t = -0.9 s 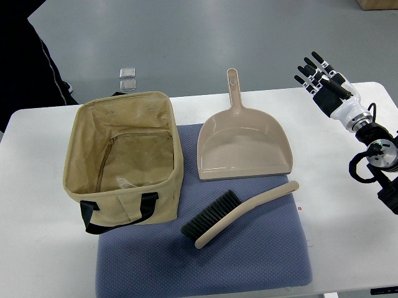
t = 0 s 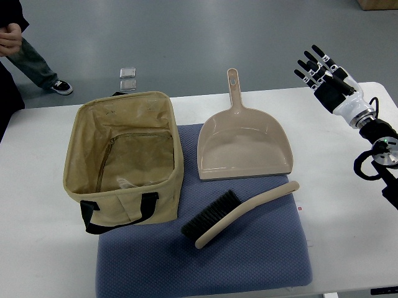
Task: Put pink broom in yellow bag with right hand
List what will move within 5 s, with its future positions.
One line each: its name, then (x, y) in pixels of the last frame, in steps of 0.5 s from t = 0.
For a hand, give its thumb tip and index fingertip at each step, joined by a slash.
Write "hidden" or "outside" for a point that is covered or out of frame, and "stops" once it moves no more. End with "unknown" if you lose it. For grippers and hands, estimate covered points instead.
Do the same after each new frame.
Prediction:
right robot hand: (308, 63)/(313, 47) (307, 60)/(312, 44) (305, 58)/(310, 42) (300, 61)/(303, 44) (300, 62)/(303, 43) (274, 97)/(267, 58) (274, 140)/(254, 100) (282, 182)/(249, 148) (282, 207)/(244, 179) (270, 207)/(240, 185) (270, 207)/(249, 193)

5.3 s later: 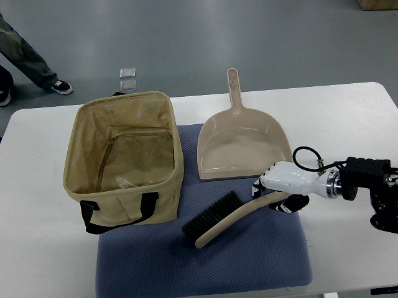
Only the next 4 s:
pink broom with black bristles: (235, 215) (240, 188) (240, 120) (182, 93) (134, 116) (130, 128) (135, 131) (141, 134) (143, 135)
right robot hand: (271, 206)/(254, 197) (274, 169)/(260, 162) (277, 95)/(264, 87) (221, 59)/(206, 52) (169, 78)/(153, 73) (183, 80)/(173, 68) (221, 63)/(221, 42) (259, 46)/(268, 15) (289, 53)/(301, 25)

